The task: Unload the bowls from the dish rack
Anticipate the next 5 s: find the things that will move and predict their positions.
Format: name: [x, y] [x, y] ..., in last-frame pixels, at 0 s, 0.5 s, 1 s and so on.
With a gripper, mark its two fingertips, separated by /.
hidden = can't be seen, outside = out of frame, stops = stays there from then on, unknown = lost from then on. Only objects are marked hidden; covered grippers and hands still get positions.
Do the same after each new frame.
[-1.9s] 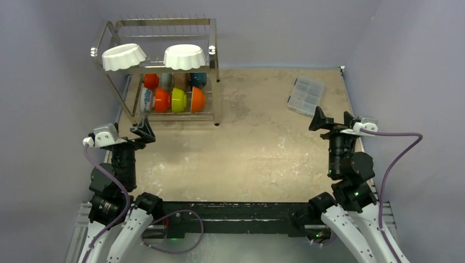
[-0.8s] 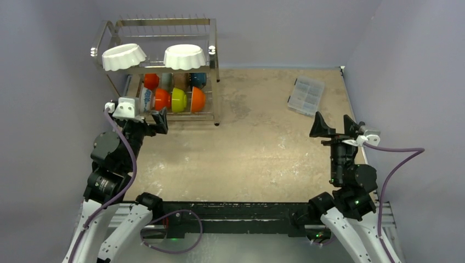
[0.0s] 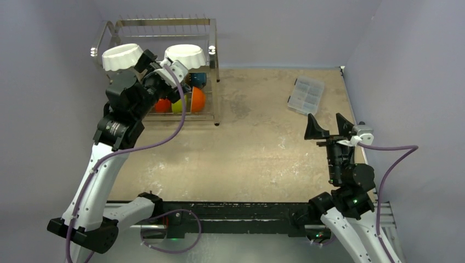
robot's left gripper: [160, 56]/[183, 78] [171, 45]/[189, 71] [182, 47]/[195, 74] [179, 46]/[192, 73] [183, 44]/[195, 70] [190, 51]/[199, 74] [194, 49]/[202, 69] [196, 52]/[203, 70] [198, 51]/[203, 65] [197, 49]/[202, 63] [192, 45]/[199, 58]

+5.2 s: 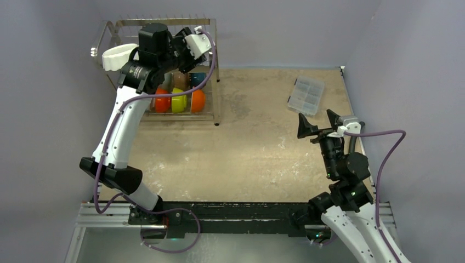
robot's left gripper: [191, 44]/[199, 57] [191, 43]/[199, 56] [190, 40]/[197, 54] [188, 30]/[197, 43] [187, 25]/[198, 35] [177, 14]/[191, 19] [172, 4]/[173, 4] [168, 14]/[180, 17] [178, 29]/[187, 31] [177, 33]/[183, 34] [179, 35]/[181, 36]
robot's right gripper: [300, 112]/[327, 108] [300, 112]/[326, 109] [300, 113]/[326, 109] [299, 112]/[325, 108] [295, 111]/[321, 105] stops

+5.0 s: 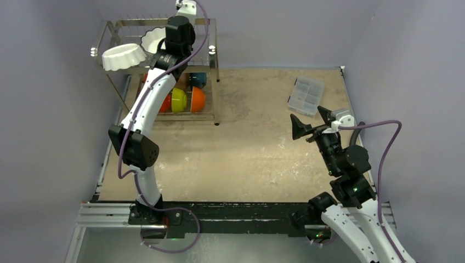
white scalloped bowl with dark rim: [160, 41] [161, 40] [167, 39] [176, 39] [180, 41] [178, 40] [177, 40] hidden hidden hidden hidden
robot's left gripper: [179, 35]/[181, 36] [185, 34]/[187, 35] [186, 21]/[188, 21] [189, 20]/[191, 20] [195, 29]/[196, 30] [197, 38]/[199, 39] [190, 41]/[197, 44] [187, 38]/[195, 43] [190, 40]/[195, 43] [193, 40]/[198, 43] [195, 40]/[196, 41]

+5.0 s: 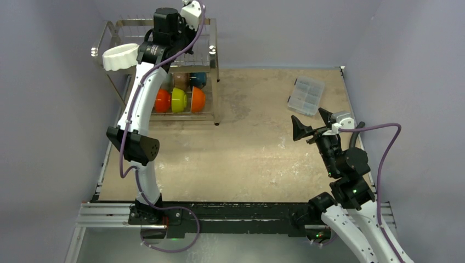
white scalloped bowl with dark rim: hidden hidden [179, 28] [183, 22] [191, 27] [195, 36] [197, 46] [201, 56] [198, 58] [199, 59] [211, 73]
robot's left gripper: [195, 40]/[196, 41] [191, 29]/[193, 30] [193, 22]/[195, 22] [192, 10]/[193, 11] [198, 22]/[199, 22] [200, 35]/[201, 35] [200, 53]/[201, 54] [210, 71]/[211, 73] [212, 76]/[213, 77] [216, 79]/[217, 80] [227, 87]/[227, 89]
robot's right gripper: [293, 114]/[318, 107] [293, 114]/[318, 107] [292, 114]/[318, 107] [292, 114]/[318, 107] [277, 101]/[301, 93] [261, 77]/[282, 72] [245, 65]/[262, 61] [228, 48]/[245, 45] [216, 53]/[230, 51] [214, 56]/[224, 54] [225, 63]/[226, 63]

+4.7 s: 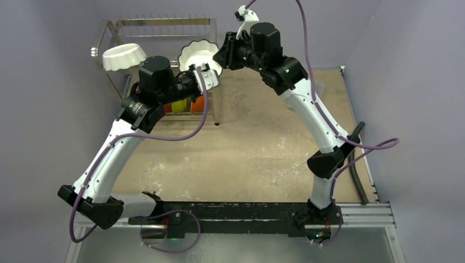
white scalloped bowl with dark rim: [200, 60] [217, 80] [234, 100] [258, 111] [264, 116] stops
robot's left gripper: [218, 79]/[219, 81] [226, 85]/[229, 95] [211, 77]/[222, 103] [179, 89]/[200, 109] [162, 109]/[186, 118] [142, 114]/[168, 114] [132, 116]/[157, 112] [131, 116]/[156, 110] [141, 110]/[163, 103] [164, 113]/[179, 106] [137, 99]/[141, 89]
robot's right gripper: [216, 56]/[221, 55] [229, 67]/[230, 67] [248, 93]/[249, 93] [277, 108]/[278, 108] [278, 114]/[278, 114] [279, 120]/[279, 121] [275, 115]/[278, 116] [279, 94]/[294, 100] [297, 87]/[318, 94] [304, 93]/[327, 97] [310, 96]/[335, 99]

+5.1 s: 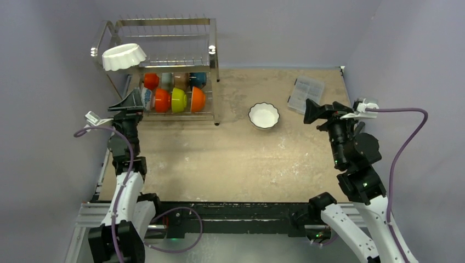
white fluted bowl: [124, 57] [124, 57] [124, 57] [124, 56] [124, 56] [125, 55] [130, 50] [131, 43] [129, 30] [135, 25] [141, 25]
robot's left gripper: [134, 96]/[137, 87] [121, 80]/[118, 72] [119, 70]/[114, 62] [116, 61]/[111, 55] [113, 57]/[109, 51] [114, 52]/[110, 48] [118, 42]/[116, 39] [118, 31]/[116, 30] [119, 17]/[117, 16] [127, 12]/[126, 11] [134, 16]/[133, 16]

